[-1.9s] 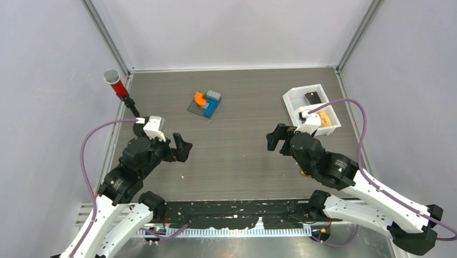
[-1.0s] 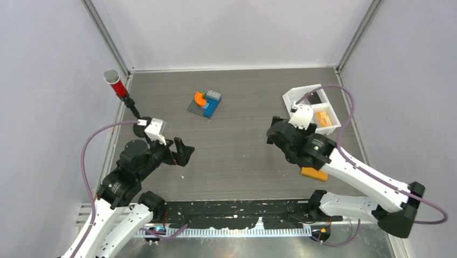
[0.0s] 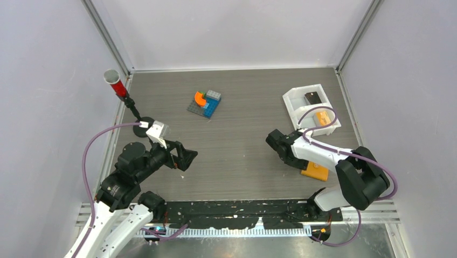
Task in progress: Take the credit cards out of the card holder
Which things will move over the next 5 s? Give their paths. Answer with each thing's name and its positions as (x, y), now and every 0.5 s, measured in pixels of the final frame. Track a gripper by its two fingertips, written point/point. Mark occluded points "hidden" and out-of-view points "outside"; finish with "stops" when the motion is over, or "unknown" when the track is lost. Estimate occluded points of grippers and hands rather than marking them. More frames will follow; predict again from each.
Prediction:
orange card holder: (315, 171) (315, 170) (317, 172) hidden hidden hidden (243, 171) (235, 168) stops
robot's left gripper: (179, 143)/(197, 151) (179, 143)/(197, 151) (179, 143)/(197, 151) (176, 142)/(195, 148) (166, 142)/(187, 145) (174, 149)/(194, 152) (189, 160)/(206, 162) (193, 164)/(207, 165) (198, 167)/(210, 167) (217, 161)/(226, 162) (223, 161)/(231, 162)
robot's right gripper: (297, 163)/(306, 166) (302, 165)/(307, 167) (305, 166)/(306, 166) (277, 161)/(277, 161) (239, 176)/(239, 176) (237, 179)/(247, 173) (246, 171)/(256, 172) (236, 170)/(244, 167) (233, 166)/(245, 163) (240, 169)/(248, 171) (237, 166)/(245, 169)

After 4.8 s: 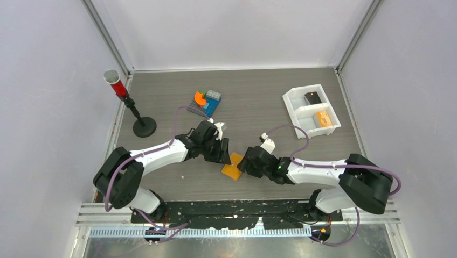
orange card holder: (233, 167) (233, 167) (233, 168) (234, 169) (235, 169) (236, 169) (238, 169) (238, 171) (241, 170) stops
robot's left gripper: (222, 161)/(230, 162) (222, 163)/(230, 164) (223, 161)/(233, 162) (225, 165)/(234, 167) (225, 166)/(229, 166) (226, 165)/(227, 165) (229, 165)/(230, 165) (230, 166)/(231, 166) (227, 167)/(228, 167) stops
robot's right gripper: (238, 166)/(247, 169) (239, 165)/(240, 166) (240, 167)/(240, 167) (241, 167)/(241, 167) (243, 168)/(243, 169) (243, 164)/(244, 164) (240, 166)/(250, 165) (236, 162)/(249, 161) (249, 165)/(257, 165) (259, 168)/(267, 168) (241, 162)/(248, 162)

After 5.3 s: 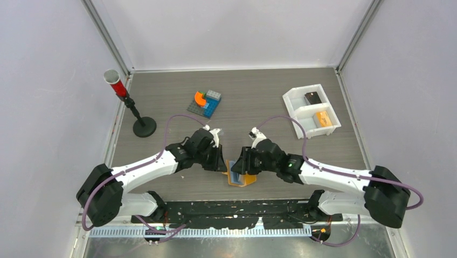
robot's left gripper: (225, 169)/(226, 169) (225, 169)/(226, 169) (225, 169)/(226, 170) (224, 169)/(225, 170) (219, 169)/(225, 170) (231, 164)/(236, 165) (235, 169)/(239, 169) (238, 169)/(242, 169) (243, 171)/(247, 171) stops
robot's right gripper: (232, 169)/(238, 168) (242, 168)/(247, 168) (256, 169)/(259, 169) (249, 162)/(252, 162) (245, 172)/(247, 172) (243, 171)/(245, 171) (250, 173)/(251, 173) (251, 173)/(252, 173) stops

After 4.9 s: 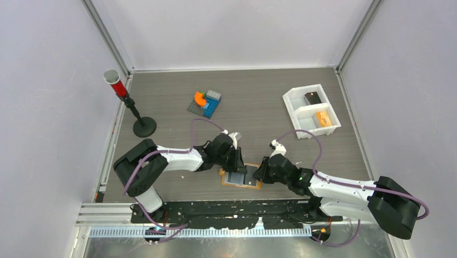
black credit card: (251, 176) (251, 176) (246, 174) (243, 174) (242, 174) (239, 173) (237, 172) (231, 172) (233, 185) (233, 189) (233, 189)
robot's left gripper: (245, 171)/(247, 171) (246, 172)/(246, 172) (241, 169)/(241, 169) (239, 169)/(239, 169) (239, 169)/(239, 169) (240, 171)/(242, 171) (234, 168)/(235, 168) (229, 169)/(229, 169) (232, 182)/(232, 182) stops
robot's right gripper: (254, 175)/(255, 175) (254, 174)/(255, 175) (256, 174)/(258, 174) (257, 175)/(259, 175) (249, 174)/(251, 173) (246, 174)/(248, 174) (247, 174)/(249, 173) (246, 167)/(250, 165) (247, 169)/(251, 164) (239, 181)/(242, 176) (238, 184)/(238, 182)

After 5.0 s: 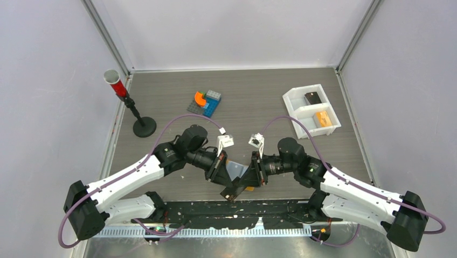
black credit card: (233, 189) (234, 183) (237, 172) (243, 147) hidden hidden (311, 98) stops
robot's left gripper: (232, 185)/(232, 185) (231, 184)/(231, 185) (213, 159)/(225, 174) (184, 145)/(204, 155) (179, 144)/(200, 155) stops
robot's right gripper: (238, 184)/(238, 182) (237, 183)/(237, 183) (241, 168)/(241, 168) (257, 127)/(257, 127) (294, 95)/(294, 95) (310, 85)/(310, 85) (317, 91)/(317, 92) (319, 93)/(319, 94) (319, 91)/(319, 94) (320, 89)/(322, 92) (321, 92)/(323, 96)

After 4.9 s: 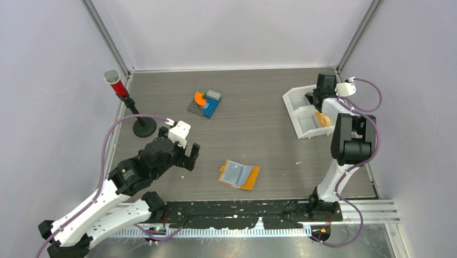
robot's left gripper: (178, 142)/(199, 153) (181, 144)/(202, 155) (189, 152)/(208, 159) (202, 155)/(219, 159) (211, 164)/(226, 167) (218, 166)/(230, 168) (223, 173)/(223, 173) (226, 173)/(226, 173) stops
robot's right gripper: (321, 91)/(323, 96) (325, 91)/(328, 96) (314, 97)/(318, 102) (272, 132)/(280, 136) (258, 151)/(267, 154) (256, 156)/(266, 158) (246, 159)/(254, 160) (231, 169)/(240, 169) (232, 170)/(245, 169) (233, 174)/(247, 173) (236, 174)/(247, 173)

